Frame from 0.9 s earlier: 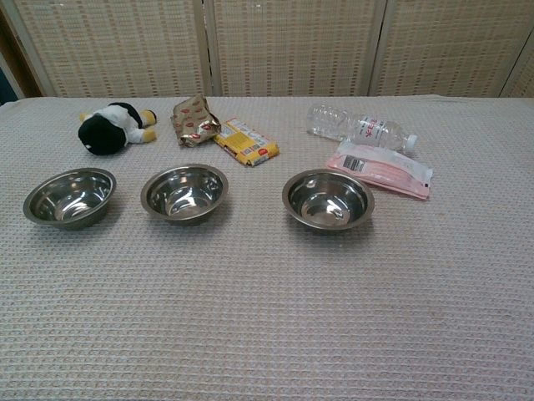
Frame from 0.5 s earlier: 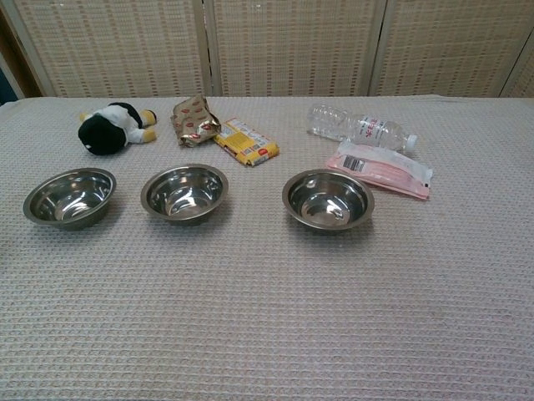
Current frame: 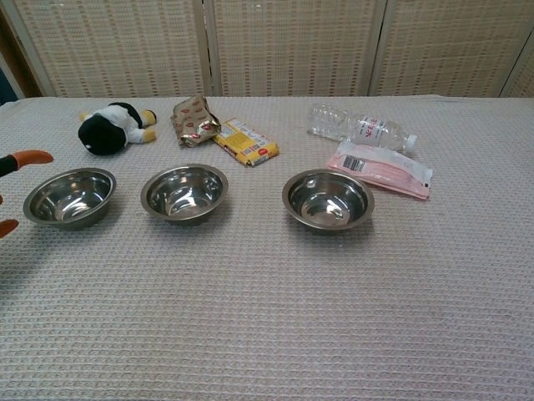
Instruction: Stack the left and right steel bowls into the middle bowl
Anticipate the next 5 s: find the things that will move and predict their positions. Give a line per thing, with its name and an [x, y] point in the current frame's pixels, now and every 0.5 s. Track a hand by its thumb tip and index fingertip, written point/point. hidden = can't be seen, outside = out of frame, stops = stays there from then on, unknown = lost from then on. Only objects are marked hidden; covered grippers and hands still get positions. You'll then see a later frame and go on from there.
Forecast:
steel bowl: [70, 199] [70, 199] [75, 186] [132, 151] [185, 188] stops
steel bowl: [328, 200] [328, 200] [328, 200] [328, 200] [328, 200] [328, 200] [328, 200] [325, 199] [278, 161] [222, 167] [184, 189]
left robot hand: [18, 223]/[53, 159] [47, 235]/[68, 203] [52, 215]/[53, 209] [108, 182]/[109, 176] [154, 200]/[165, 194] [115, 200]/[149, 147] outside outside outside outside outside
right robot hand: outside outside outside outside outside outside [351, 232]/[342, 215] [342, 229]/[337, 217] [288, 201]/[289, 192] [231, 198]/[227, 182] [236, 199]/[216, 146]

